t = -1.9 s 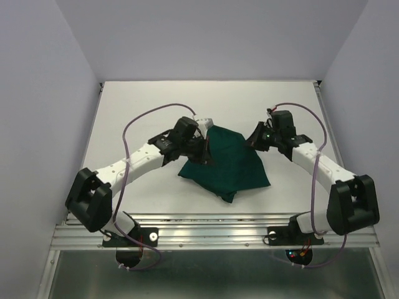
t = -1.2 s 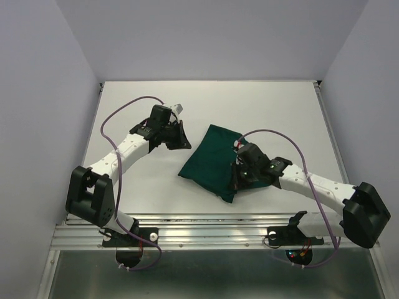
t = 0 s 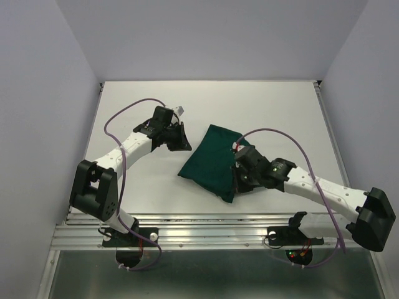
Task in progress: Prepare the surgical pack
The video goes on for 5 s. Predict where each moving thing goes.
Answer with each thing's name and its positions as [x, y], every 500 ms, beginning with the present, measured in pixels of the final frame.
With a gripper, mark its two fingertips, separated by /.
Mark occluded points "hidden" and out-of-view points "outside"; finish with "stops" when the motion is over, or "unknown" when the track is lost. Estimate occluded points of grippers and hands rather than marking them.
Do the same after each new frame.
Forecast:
dark green surgical drape pack: [224, 164] [224, 164] [227, 162] [228, 161] [228, 161] [228, 161] [228, 161] [230, 161] [231, 162] stops
left gripper: [190, 151]/[192, 149] [188, 149]/[190, 148] [188, 149]/[190, 147] [188, 149]/[190, 147] [190, 148]/[192, 146] [198, 148]/[200, 146] [200, 149]/[202, 147] [200, 149]/[203, 147] [200, 148]/[203, 147] [200, 150]/[202, 148] [196, 165]/[199, 164]
right gripper: [234, 191]/[236, 193] [225, 198]/[228, 200] [235, 198]/[238, 200] [244, 193]/[247, 195] [254, 170]/[263, 182] [252, 172]/[260, 183] [257, 163]/[259, 167] [261, 161]/[263, 164] [265, 161]/[267, 163] [268, 159]/[270, 162] [244, 137]/[246, 139]

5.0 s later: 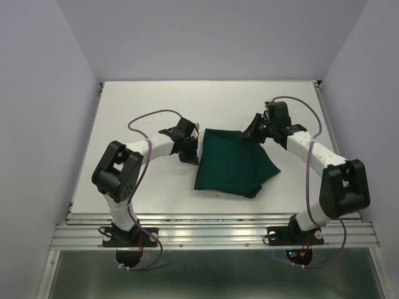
dark green surgical drape pack: [233, 163] [233, 163] [233, 163] [233, 163] [233, 163] [233, 163] [220, 162] [204, 161] stops
left gripper: [196, 165]/[199, 164] [196, 164]/[199, 163] [196, 158]/[198, 157] [195, 149]/[198, 147] [194, 142]/[197, 141] [194, 142]/[197, 140] [193, 141]/[196, 140] [193, 142]/[196, 140] [204, 139]/[207, 137] [215, 137]/[218, 136] [221, 140]/[224, 138]
right gripper: [241, 135]/[243, 137] [241, 129]/[243, 131] [244, 140]/[246, 142] [250, 166]/[252, 169] [251, 179]/[254, 183] [244, 167]/[248, 170] [231, 160]/[235, 163] [217, 155]/[225, 160] [233, 150]/[244, 156] [248, 147]/[261, 154] [248, 148]/[261, 155]

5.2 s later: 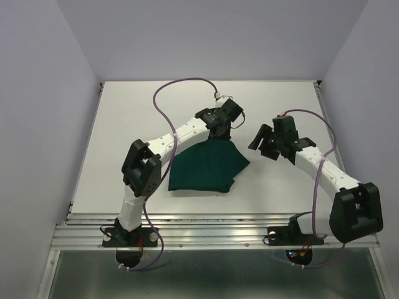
dark green surgical drape pack: [204, 161] [204, 161] [204, 161] [203, 162] [203, 162] [203, 162] [204, 162] [204, 162] [202, 162] [198, 160] [194, 158]
left gripper: [226, 141]/[229, 140] [224, 153]/[228, 151] [223, 153]/[226, 152] [221, 154]/[225, 153] [221, 156]/[224, 154] [222, 159]/[226, 158] [223, 163]/[226, 162] [221, 163]/[225, 162] [218, 161]/[222, 160] [214, 157]/[217, 156] [209, 153]/[212, 151]
right gripper: [248, 148]/[261, 155] [248, 148]/[261, 156] [242, 155]/[252, 162] [237, 163]/[242, 168] [236, 164]/[239, 169] [244, 158]/[247, 162] [245, 161]/[248, 164] [240, 162]/[243, 166] [234, 161]/[238, 166] [226, 158]/[230, 164] [218, 155]/[221, 162]

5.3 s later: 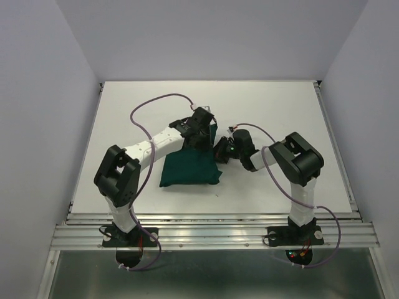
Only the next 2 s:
dark green surgical drape pack: [191, 156] [195, 153] [198, 150] stops
left gripper: [206, 150]/[209, 149] [210, 147]/[218, 145] [212, 143]/[224, 140] [195, 118]/[208, 114] [159, 131]/[173, 126]
right gripper: [213, 153]/[216, 160] [228, 150]/[235, 157] [244, 146]/[253, 153] [261, 127]/[270, 141] [259, 128]/[269, 142]

